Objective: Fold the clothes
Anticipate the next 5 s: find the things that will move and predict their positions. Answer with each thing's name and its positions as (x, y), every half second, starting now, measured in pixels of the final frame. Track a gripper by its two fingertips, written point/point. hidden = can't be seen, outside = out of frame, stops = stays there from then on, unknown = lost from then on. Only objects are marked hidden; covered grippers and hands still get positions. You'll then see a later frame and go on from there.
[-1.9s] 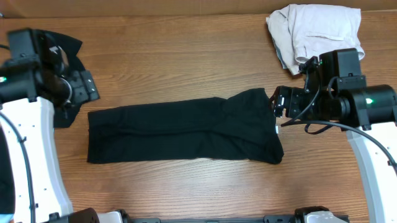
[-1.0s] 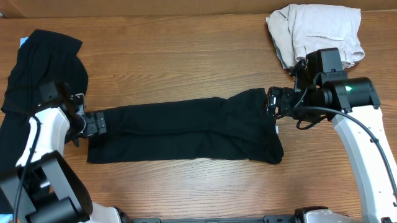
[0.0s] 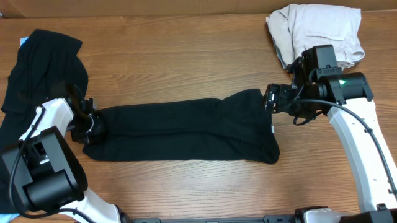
black shirt with white tag: (190, 129) (197, 129) (203, 128) (208, 128) (208, 128) (208, 128) (207, 128) (207, 128) (206, 128) (228, 125) (224, 124)
robot's left gripper: (102, 137)/(102, 136) (96, 120)/(97, 120) (149, 109)/(150, 109) (171, 113)/(172, 113) (175, 115)/(197, 118) (163, 103)/(188, 109) (157, 96)/(183, 102) (156, 97)/(183, 103) (155, 97)/(183, 103) (125, 92)/(154, 95) (94, 92)/(124, 90)
robot's right gripper: (261, 105)/(288, 109) (261, 104)/(287, 109) (260, 104)/(287, 109) (261, 104)/(288, 109) (261, 104)/(289, 109) (259, 113)/(286, 119) (250, 126)/(275, 133) (239, 127)/(257, 132) (250, 130)/(250, 130) (281, 120)/(282, 120) (241, 108)/(241, 108)

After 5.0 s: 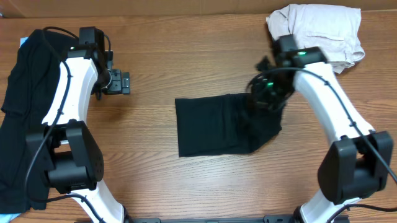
black shirt with white tag: (226, 124) (202, 129) (196, 128) (198, 128) (198, 128) (197, 128) (193, 131) (188, 138) (189, 137) (187, 135) (179, 125)
robot's left gripper: (94, 92)/(124, 90) (99, 88)/(128, 85) (104, 95)/(132, 92) (104, 93)/(132, 90) (105, 93)/(133, 90) (105, 92)/(132, 89) stops
robot's right gripper: (245, 107)/(245, 107) (193, 122)/(195, 122) (162, 140)/(178, 132) (198, 112)/(220, 108) (201, 126)/(219, 123) (204, 124)/(204, 124) (173, 158)/(173, 158) (172, 148)/(193, 137) (182, 115)/(202, 111) (188, 116)/(189, 115) (164, 85)/(166, 84)

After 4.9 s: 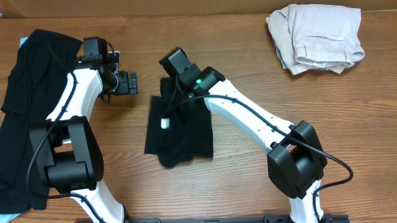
black shirt with white tag: (180, 126) (176, 120) (174, 119) (172, 120) (169, 121) (167, 123) (169, 122) (171, 122) (172, 121) (176, 118) (227, 102)
robot's left gripper: (107, 90)/(134, 87) (107, 90)/(134, 87) (106, 89)/(134, 86) (106, 89)/(134, 86) (102, 89)/(130, 86) (97, 91)/(125, 86) stops
robot's right gripper: (167, 88)/(168, 88) (164, 99)/(186, 96) (154, 134)/(169, 127) (162, 129)/(174, 124) (167, 124)/(167, 124) (142, 136)/(151, 130) (174, 102)/(190, 101) (176, 115)/(196, 116) (187, 108)/(206, 111) (199, 110)/(199, 110) (253, 93)/(260, 96)

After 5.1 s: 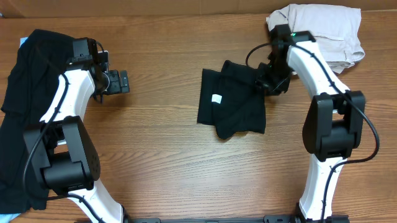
black shirt with white tag: (234, 100) (234, 100) (233, 101) (231, 102) (235, 97) (258, 76) (303, 47) (330, 38) (328, 43) (325, 37) (322, 31)
robot's right gripper: (255, 90)/(265, 94) (207, 86)/(236, 88) (201, 97)/(228, 99) (204, 99)/(213, 99) (216, 97)/(217, 97) (259, 43)/(259, 43) (320, 16)/(320, 16) (353, 17)/(353, 17) (346, 13)/(346, 14) outside/(340, 3) outside/(344, 7)

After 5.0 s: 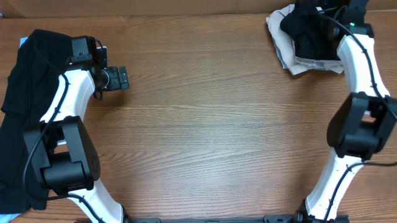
robot's left gripper: (96, 86)/(124, 80) (96, 86)/(124, 80) (96, 86)/(124, 80) (96, 86)/(124, 80) (96, 86)/(123, 80) (96, 86)/(123, 80) (96, 86)/(123, 80) (96, 86)/(123, 80) (96, 86)/(123, 80) (61, 54)/(99, 47) (22, 62)/(73, 53)
robot's right gripper: outside/(344, 8) outside/(365, 5) (303, 61)/(341, 66) (305, 56)/(345, 58) (289, 92)/(325, 88) (281, 123)/(314, 118) (276, 130)/(308, 123) stops

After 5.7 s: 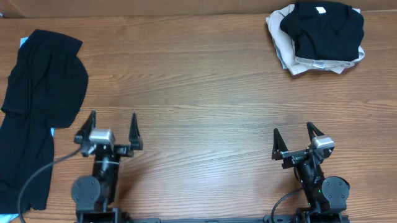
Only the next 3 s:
robot's left gripper: (94, 112)/(131, 113) (103, 128)/(137, 129) stops

